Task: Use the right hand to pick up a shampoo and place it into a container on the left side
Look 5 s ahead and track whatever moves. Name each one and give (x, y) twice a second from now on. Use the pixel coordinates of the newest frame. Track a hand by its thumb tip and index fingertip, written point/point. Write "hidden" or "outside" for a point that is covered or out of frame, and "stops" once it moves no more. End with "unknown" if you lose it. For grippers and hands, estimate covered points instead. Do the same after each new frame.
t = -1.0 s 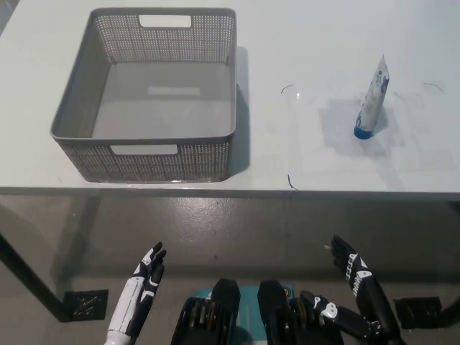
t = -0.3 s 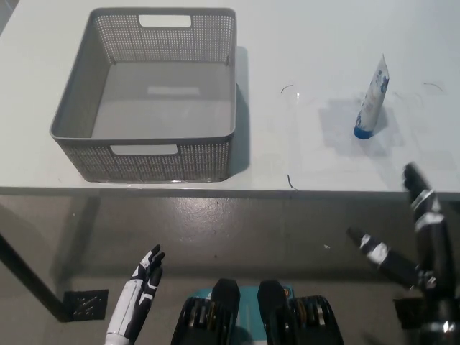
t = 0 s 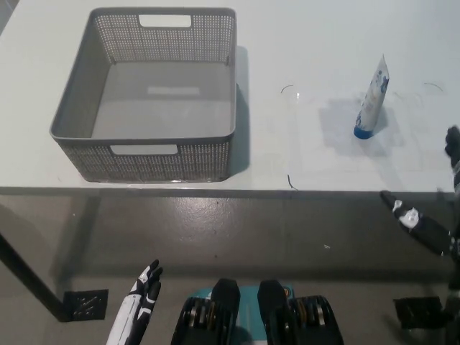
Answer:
white shampoo tube with blue cap: (373, 100) (373, 100) (373, 100) (373, 100) (373, 100) (373, 100) (373, 100) (373, 100) (374, 100) (374, 89) (335, 21)
left robot hand: (158, 282)/(157, 260) (158, 282)/(157, 259) (158, 282)/(157, 259) (158, 280)/(157, 256) (158, 278)/(157, 254) (157, 273)/(157, 249) (155, 268)/(155, 244) (154, 259)/(154, 235) (154, 255)/(153, 230) (153, 253)/(152, 228) (152, 249)/(152, 224)
right robot hand: (382, 193)/(454, 127) (389, 137)/(459, 74) (379, 96)/(446, 42) (358, 89)/(417, 37) (346, 84)/(401, 35) (340, 69)/(389, 30) (339, 76)/(386, 40) (341, 92)/(382, 72) (356, 106)/(359, 93) (353, 94)/(352, 75) (311, 31)/(311, 7)

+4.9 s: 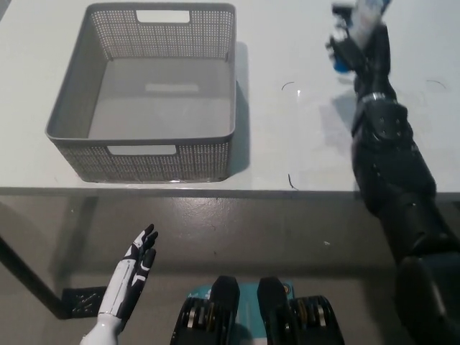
white shampoo tube with blue cap: (359, 27) (239, 0) (187, 40) (163, 68) (183, 96) (197, 129) stops
left robot hand: (152, 249)/(152, 224) (153, 249)/(153, 224) (156, 248)/(155, 223) (159, 248)/(157, 222) (162, 247)/(160, 221) (163, 245)/(162, 220) (166, 246)/(164, 221) (167, 247)/(166, 222) (167, 247)/(166, 223) (166, 246)/(165, 221) (163, 246)/(162, 221)
right robot hand: (333, 39)/(333, 9) (223, 0)/(223, 0) (171, 43)/(166, 27) (147, 74)/(140, 50) (151, 78)/(159, 55) (137, 72)/(171, 41) (132, 27)/(174, 13) (199, 0)/(245, 0) (309, 40)/(372, 0) (379, 148)/(449, 81) (358, 235)/(412, 179)

